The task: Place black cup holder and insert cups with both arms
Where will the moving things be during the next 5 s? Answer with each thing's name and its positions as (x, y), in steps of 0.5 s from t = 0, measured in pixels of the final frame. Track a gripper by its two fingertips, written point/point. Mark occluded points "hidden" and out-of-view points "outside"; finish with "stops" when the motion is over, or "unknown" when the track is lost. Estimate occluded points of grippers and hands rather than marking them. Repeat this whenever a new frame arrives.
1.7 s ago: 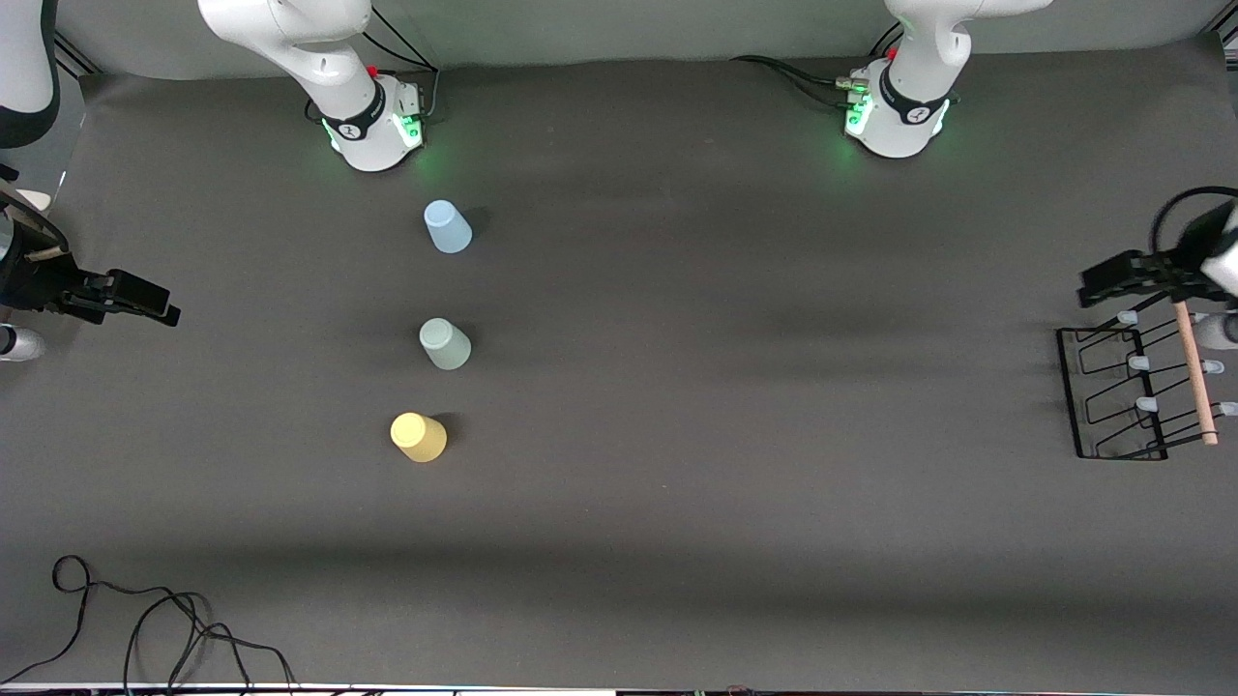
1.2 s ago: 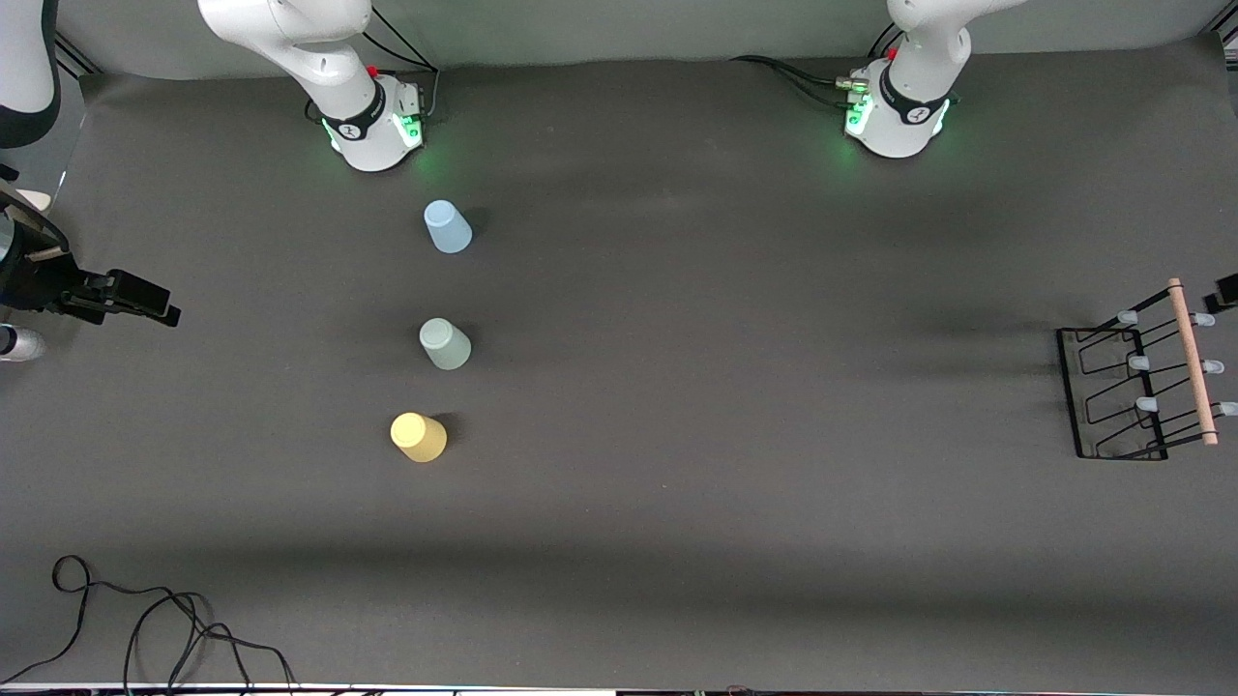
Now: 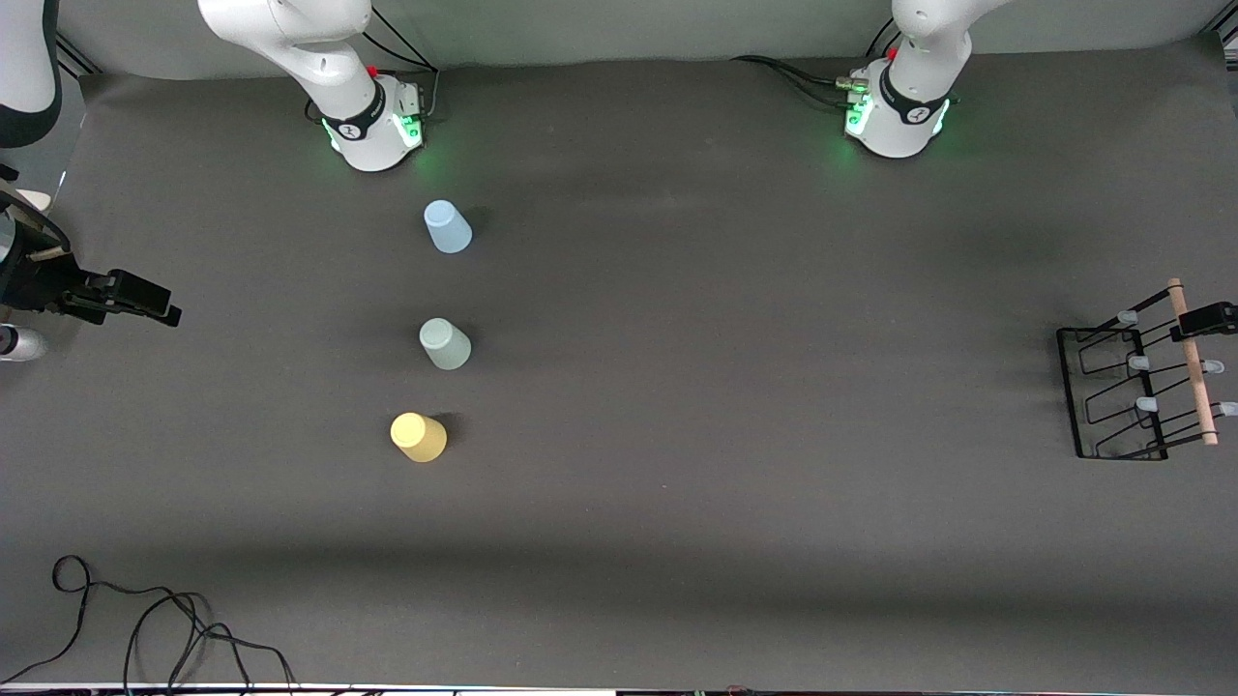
black wire cup holder with wooden handle: (1143, 383) (1143, 383) (1147, 384) (1182, 389) (1146, 395) (915, 403) (728, 382) (634, 381) (620, 386) (612, 384) (609, 383)
robot's left gripper: (1179, 336)/outside (1161, 345)/(1219, 347) (1182, 351)/(1193, 352) outside (1195, 362)/(1209, 363) (931, 373)/(943, 372) (710, 334)/(721, 333) (609, 342)/(619, 341) (607, 355)/(617, 354) (597, 353)/(607, 352) (586, 354)/(615, 352)
robot's right gripper: (107, 317)/(175, 319) (112, 317)/(180, 319) (112, 317)/(180, 319) (112, 317)/(180, 319) (112, 317)/(180, 319) (110, 317)/(179, 319) (109, 317)/(177, 319) (109, 317)/(177, 319) (109, 317)/(177, 319) (113, 315)/(180, 321) (170, 311)/(233, 324)

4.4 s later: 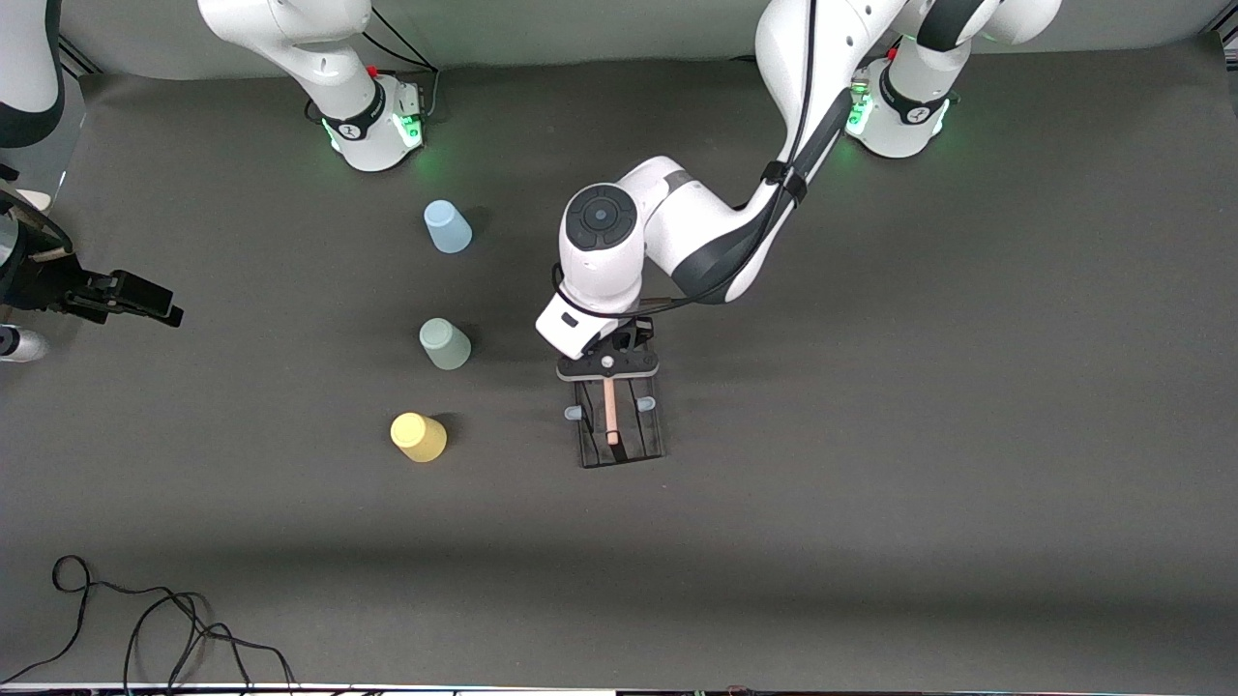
pale green cup: (445, 344) (445, 344) (445, 344) (445, 344) (445, 344) (445, 344) (443, 345) (442, 346) (444, 338) (460, 333) (507, 339)
robot's left gripper: (599, 354)/(609, 353) (593, 353)/(610, 352) (584, 349)/(644, 343) (711, 339)/(785, 336) (898, 311)/(982, 311) (997, 287)/(1081, 285) (1010, 288)/(1093, 285) (1035, 297)/(1117, 291) (1042, 299)/(1124, 297) stops
robot's right gripper: (109, 316)/(177, 319) (148, 312)/(212, 323) (236, 315)/(294, 336) (326, 327)/(380, 347) (371, 333)/(419, 350) (401, 332)/(448, 346) (414, 337)/(460, 348) (417, 338)/(454, 345) (407, 327)/(441, 333) (453, 314)/(487, 327) (532, 315)/(565, 332)

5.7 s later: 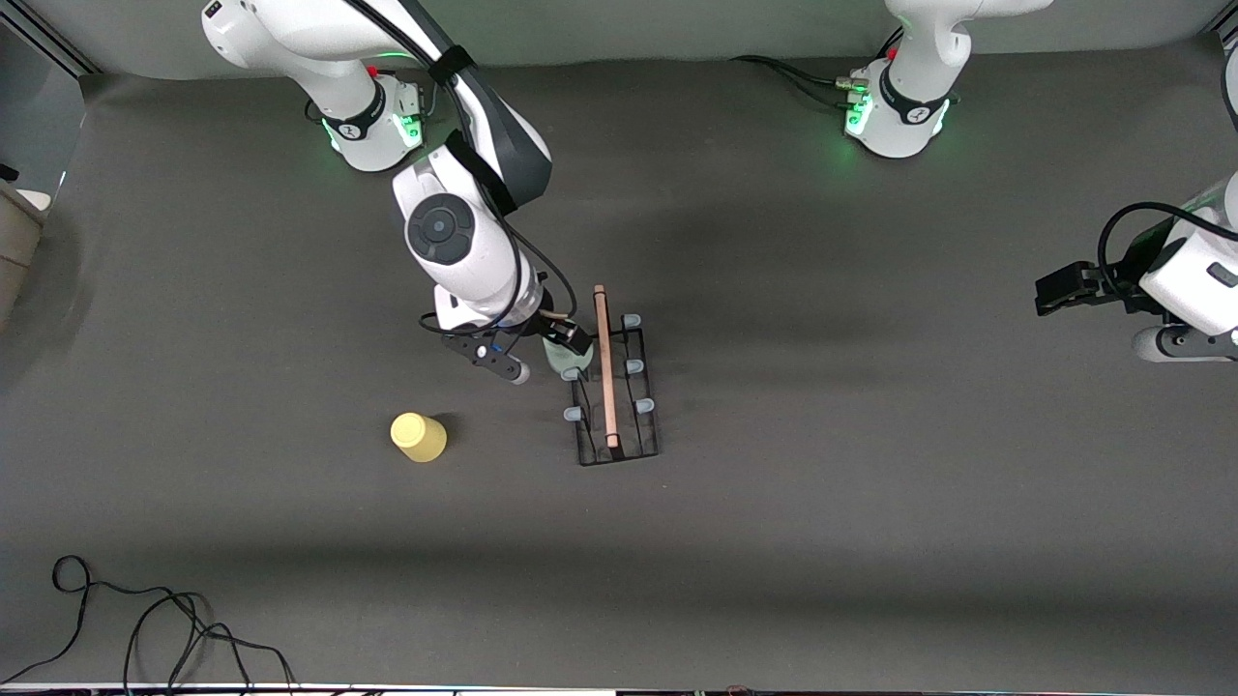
yellow cup: (418, 437) (418, 437) (418, 437) (418, 437) (418, 437) (417, 436) (411, 426) (481, 406) (522, 405) (543, 415) (565, 426)
robot's right gripper: (529, 324)/(576, 348) (434, 364)/(488, 375) (347, 413)/(400, 417) (372, 433)/(419, 439) (385, 435)/(432, 441) (399, 425)/(432, 429) (391, 412)/(425, 418) (455, 384)/(490, 400) (520, 395)/(555, 415) (544, 408)/(578, 429) (558, 409)/(591, 428)

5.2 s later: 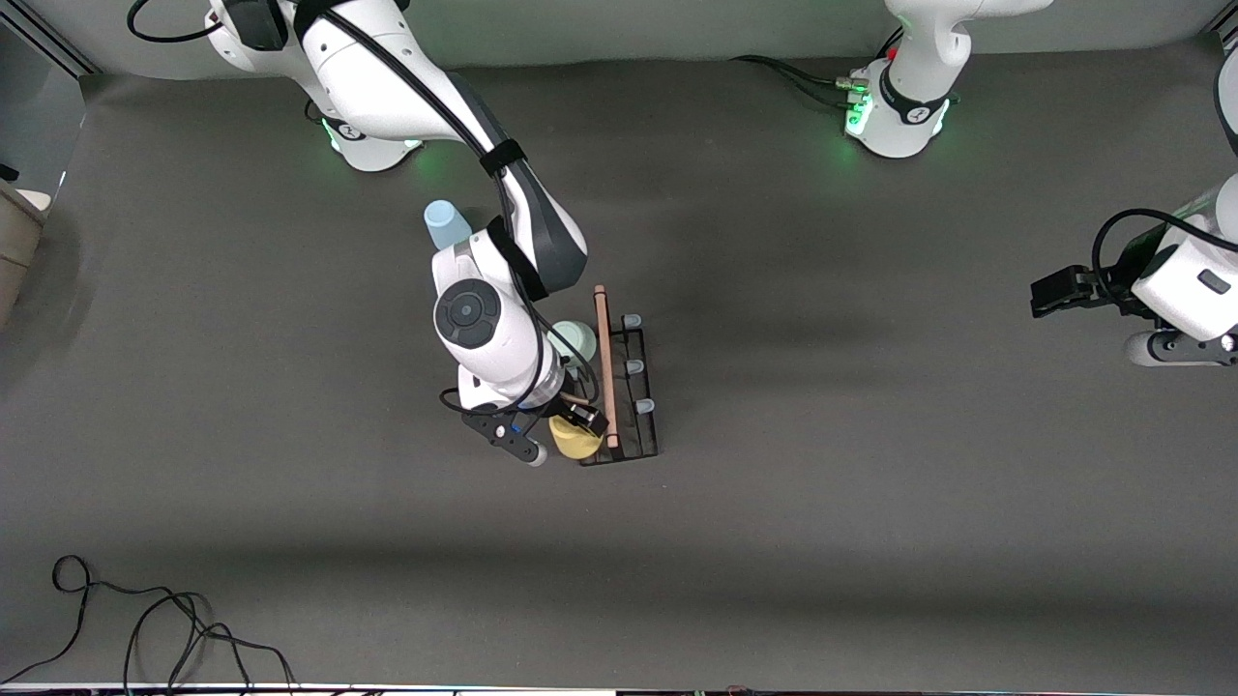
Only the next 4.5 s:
robot's right gripper: (555, 407)/(593, 429) (515, 400)/(564, 426) (348, 344)/(406, 368) (177, 286)/(243, 301) (137, 289)/(208, 298) (137, 293)/(208, 301) (127, 301)/(199, 305) (118, 293)/(186, 293) stops

